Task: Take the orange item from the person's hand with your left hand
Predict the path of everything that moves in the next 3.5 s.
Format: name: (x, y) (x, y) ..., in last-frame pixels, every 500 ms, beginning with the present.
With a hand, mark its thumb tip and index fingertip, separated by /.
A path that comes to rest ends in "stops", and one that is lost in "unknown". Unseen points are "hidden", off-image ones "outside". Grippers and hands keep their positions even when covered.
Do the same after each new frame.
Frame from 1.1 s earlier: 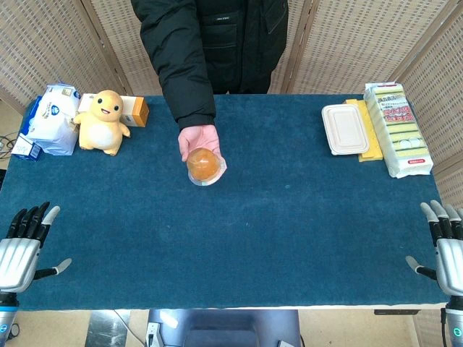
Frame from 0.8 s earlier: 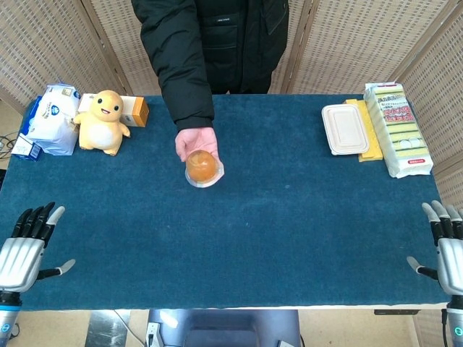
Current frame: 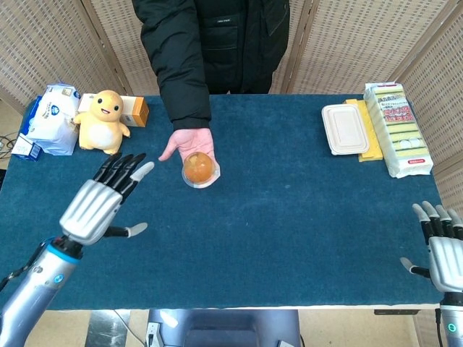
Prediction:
orange jelly cup: (200, 169) (198, 169) (200, 167) (198, 163) (198, 160) (189, 159) (128, 177) (141, 193)
left robot hand: (147, 225)/(153, 163) (204, 200)/(216, 145) (208, 180)/(214, 137) (208, 174)/(208, 143) (208, 171)/(206, 141) (200, 175)/(199, 137) (138, 189)/(135, 160) (148, 203)/(147, 177)
person's hand: (160, 159)/(195, 181) (154, 158)/(192, 181) (153, 155)/(194, 180) (152, 153)/(192, 177) (150, 151)/(191, 174) (156, 150)/(198, 178) (154, 156)/(198, 179) (153, 153)/(198, 179)

